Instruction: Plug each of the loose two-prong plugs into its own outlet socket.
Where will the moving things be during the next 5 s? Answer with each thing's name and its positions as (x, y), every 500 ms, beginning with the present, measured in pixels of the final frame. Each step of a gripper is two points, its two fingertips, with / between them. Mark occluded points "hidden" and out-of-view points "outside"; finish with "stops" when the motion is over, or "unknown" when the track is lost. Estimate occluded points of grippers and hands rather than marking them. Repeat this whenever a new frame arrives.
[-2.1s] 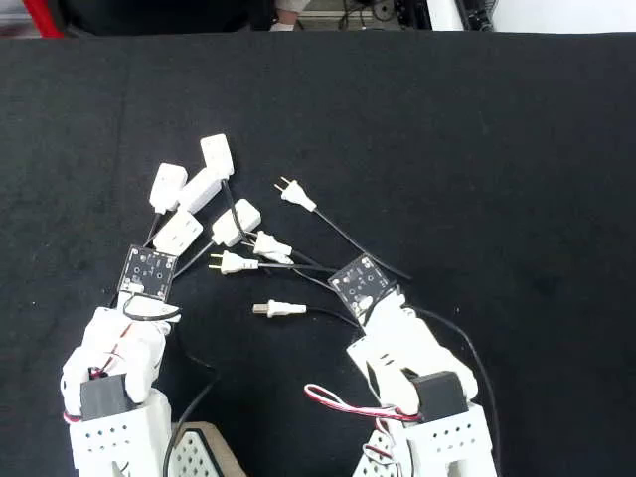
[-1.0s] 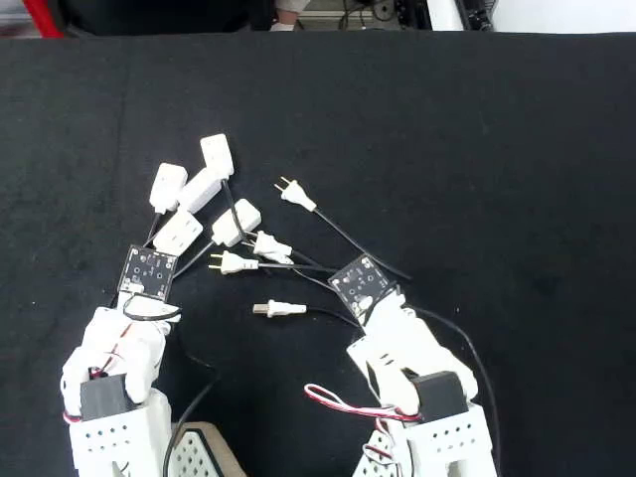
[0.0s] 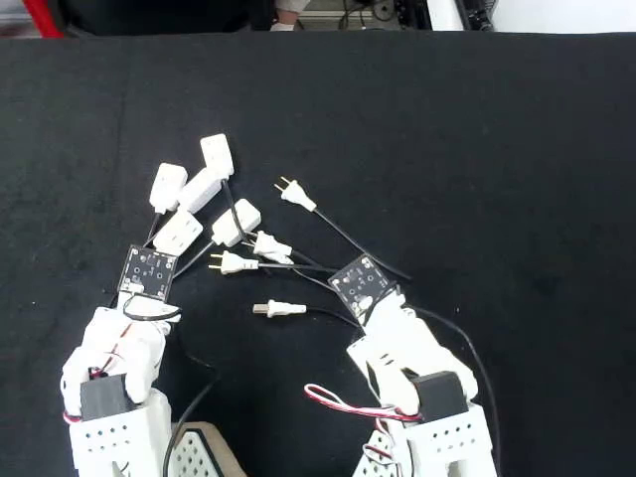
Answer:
left gripper: (157, 270)/(163, 272) (157, 270)/(163, 272) (157, 270)/(163, 272) (158, 271)/(164, 273) (164, 277)/(170, 279) (170, 283)/(177, 285) (167, 261)/(174, 263) (162, 232)/(170, 234) (168, 231)/(180, 237) (177, 236)/(193, 247) (162, 229)/(199, 250)
right gripper: (345, 292)/(351, 288) (345, 292)/(351, 288) (345, 292)/(351, 288) (346, 291)/(352, 287) (353, 285)/(359, 281) (359, 279)/(366, 275) (381, 266)/(388, 264) (407, 251)/(414, 251) (413, 253)/(420, 253) (413, 258)/(420, 258) (413, 258)/(420, 258)

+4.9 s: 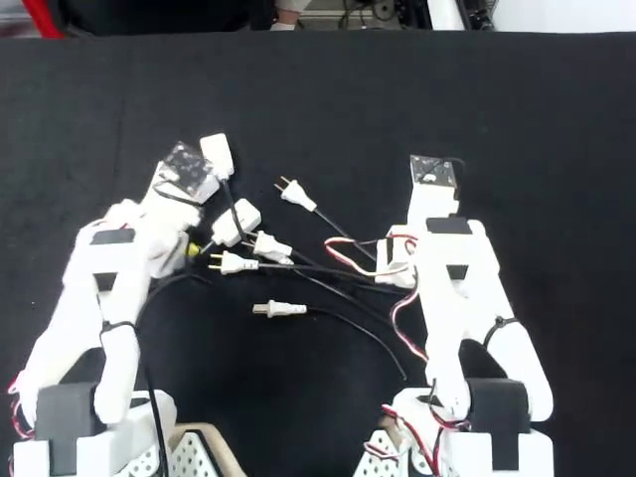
white outlet socket with black cord: hidden (178, 233) hidden hidden hidden hidden hidden hidden (218, 314) stops
left gripper: (163, 231)/(200, 251) (156, 225)/(197, 245) (162, 231)/(198, 257) (169, 239)/(194, 261) (173, 256)/(195, 278) (201, 320)/(212, 345) (213, 335)/(224, 362) (214, 336)/(234, 362) (202, 321)/(223, 347) (194, 317)/(210, 342) (192, 317)/(207, 340)
right gripper: (413, 258)/(420, 258) (413, 258)/(420, 258) (413, 258)/(420, 258) (413, 256)/(420, 256) (413, 256)/(420, 256) (413, 256)/(420, 256) (408, 256)/(417, 256) (396, 254)/(407, 255) (328, 278)/(351, 281) (295, 299)/(325, 306) (288, 304)/(320, 314)

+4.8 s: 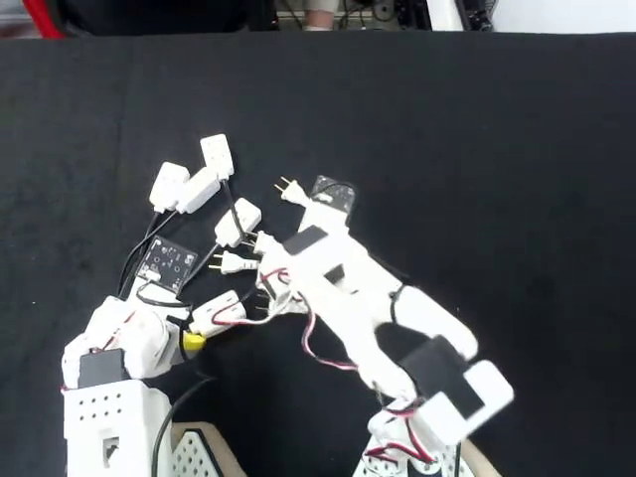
white two-prong plug with black cord: (282, 309) (283, 311) (283, 327) (283, 339) (289, 336) (311, 331) (311, 347) (308, 354) (314, 356) (320, 358) (321, 361)
right gripper: (289, 302)/(322, 312) (286, 306)/(317, 317) (281, 318)/(309, 325) (276, 327)/(301, 330) (281, 324)/(301, 322) (300, 328)/(314, 317) (300, 342)/(313, 331) (296, 346)/(313, 337) (301, 350)/(317, 340) (306, 354)/(321, 343) (307, 358)/(321, 346)

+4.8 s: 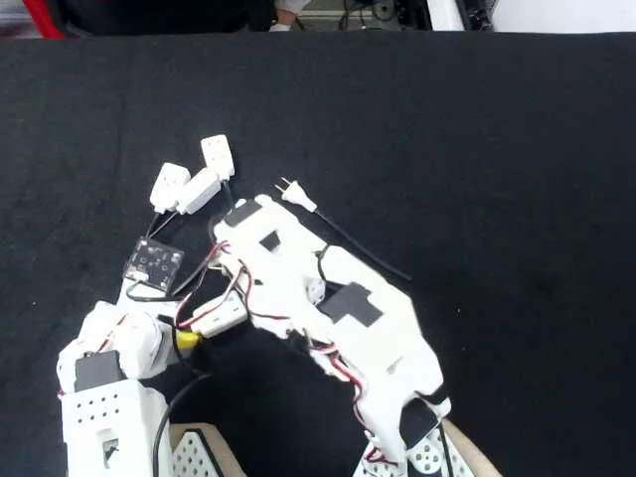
white outlet socket with black cord: (219, 315) (218, 312) (217, 310) (217, 309) (217, 309) (219, 308) (233, 303) (238, 301) stops
white two-prong plug with black cord: (323, 360) (318, 362) (313, 365) (317, 365) (319, 352) (307, 308) (280, 252) (269, 236) (269, 247) (268, 257) (269, 264)
left gripper: (190, 314)/(202, 338) (189, 310)/(200, 333) (188, 307)/(199, 329) (188, 306)/(199, 328) (188, 306)/(199, 328) (188, 301)/(203, 323) (187, 273)/(224, 300) (195, 257)/(246, 288) (208, 249)/(268, 283) (222, 240)/(290, 279) (226, 241)/(294, 280)
right gripper: (309, 357)/(323, 345) (305, 361)/(318, 348) (301, 365)/(313, 352) (304, 364)/(316, 351) (306, 351)/(319, 339) (295, 306)/(309, 296) (270, 249)/(283, 240) (259, 232)/(273, 224) (257, 243)/(273, 235) (256, 254)/(272, 246) (256, 262)/(274, 255)

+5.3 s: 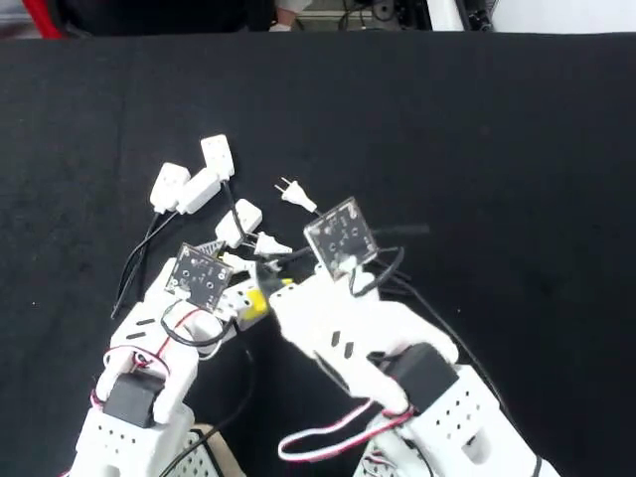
white two-prong plug with black cord: (268, 265) (289, 247) (314, 241) hidden hidden hidden hidden hidden hidden (330, 246) (330, 246)
left gripper: (226, 241)/(293, 279) (202, 232)/(274, 262) (176, 228)/(251, 249) (170, 227)/(244, 247) (168, 225)/(243, 245) (166, 224)/(241, 243) stops
right gripper: (256, 263)/(273, 256) (290, 241)/(300, 229) (303, 241)/(317, 229) (340, 235)/(354, 227) (339, 237)/(353, 228) (337, 239)/(352, 230) (336, 241)/(351, 232) (334, 243)/(350, 233) (324, 243)/(349, 228) (325, 236)/(357, 234) (324, 238)/(356, 236)

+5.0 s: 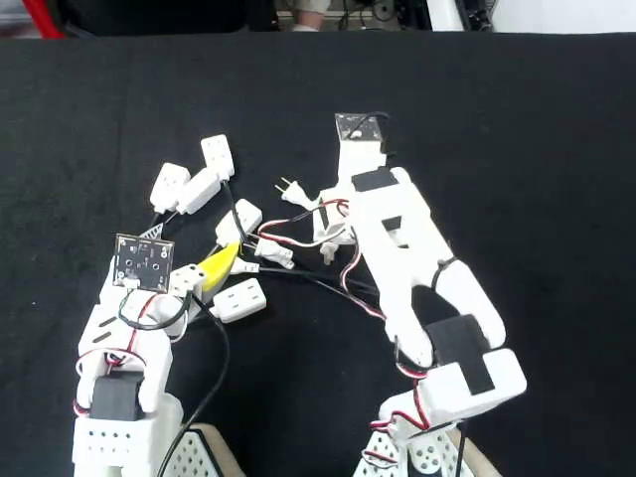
white two-prong plug with black cord: (330, 246) (327, 245) (325, 244) (323, 240) (322, 234) (324, 233) (333, 263) (341, 270) (344, 274) stops
left gripper: (164, 223)/(240, 241) (135, 246)/(211, 259) (112, 264)/(188, 274) (112, 264)/(188, 274) (112, 264)/(187, 274) (103, 263)/(177, 270) (104, 265)/(176, 273) (109, 269)/(180, 280) stops
right gripper: (324, 238)/(356, 236) (320, 240)/(350, 237) (317, 241)/(345, 237) (315, 239)/(336, 235) (313, 232)/(332, 228) (315, 230)/(332, 225) (323, 259)/(339, 251) (329, 264)/(345, 255) (333, 268)/(349, 259) stops

